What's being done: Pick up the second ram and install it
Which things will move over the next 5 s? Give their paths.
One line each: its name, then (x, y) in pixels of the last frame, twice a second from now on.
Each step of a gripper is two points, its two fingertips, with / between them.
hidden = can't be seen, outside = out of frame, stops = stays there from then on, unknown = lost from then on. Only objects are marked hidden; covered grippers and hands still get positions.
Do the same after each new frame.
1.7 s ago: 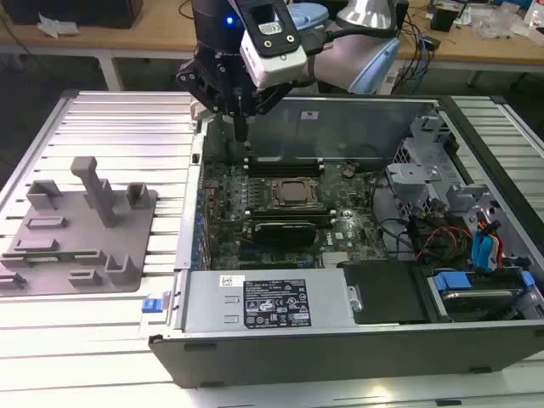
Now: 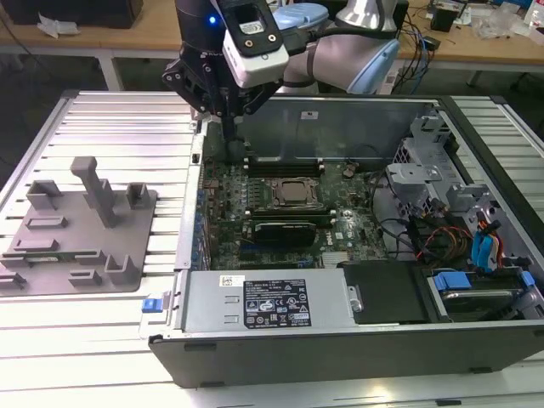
gripper: (226, 151)/(226, 151) (219, 151)/(219, 151) (213, 151)/(213, 151) (206, 152)/(206, 152) (199, 152)/(199, 152) (191, 152)/(191, 152) (187, 152)/(187, 152) (182, 152)/(182, 152) (170, 152)/(170, 152) (165, 152)/(165, 152) (159, 152)/(159, 152)

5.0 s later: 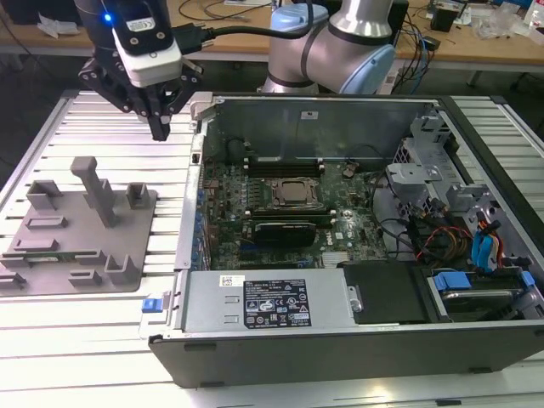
gripper: (159, 152)/(159, 152) (151, 152)/(151, 152) (146, 152)/(146, 152) (138, 152)/(138, 152) (135, 152)/(135, 152) (130, 152)/(130, 152) (121, 153)/(121, 153) (116, 153)/(116, 153) (106, 155)/(106, 155) (93, 159)/(93, 159) (75, 163)/(75, 163)

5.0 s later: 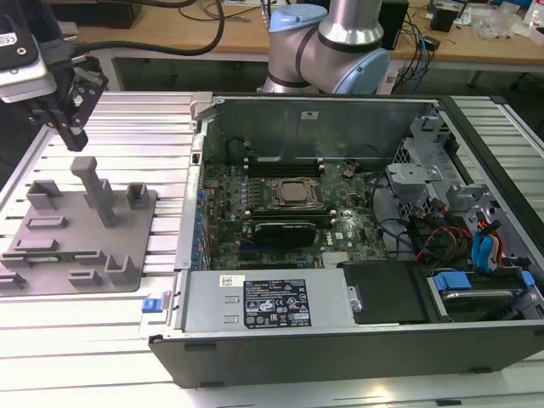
gripper: (75, 163)/(75, 163) (65, 165)/(65, 165) (52, 166)/(52, 166) (42, 170)/(42, 170) (41, 175)/(41, 175) (38, 180)/(38, 180) (33, 188)/(33, 188) (26, 198)/(26, 198) (22, 204)/(22, 204) (19, 210)/(19, 210) (13, 217)/(13, 217)

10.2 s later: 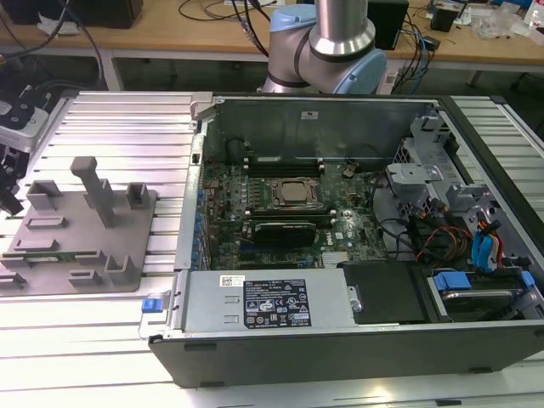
gripper: (10, 226)/(10, 226) (10, 227)/(10, 227) (10, 230)/(10, 230) (10, 231)/(10, 231) (10, 233)/(10, 233) (10, 234)/(10, 234) (12, 236)/(12, 236) (17, 241)/(17, 241) (20, 244)/(20, 244) (22, 246)/(22, 246) (26, 252)/(26, 252)

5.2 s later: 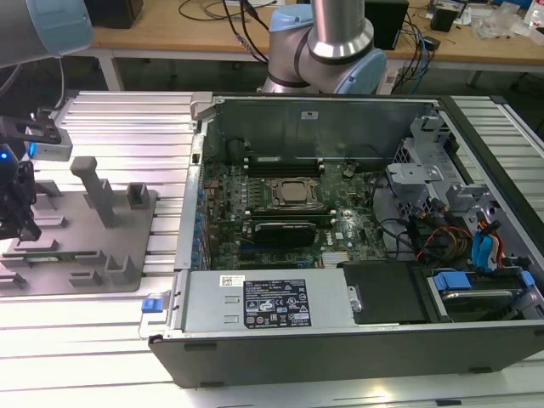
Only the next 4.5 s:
gripper: (27, 253)/(27, 253) (28, 254)/(28, 254) (33, 260)/(33, 260) (34, 262)/(34, 262) (35, 259)/(33, 265) (37, 257)/(32, 268) (36, 260)/(33, 271) stops

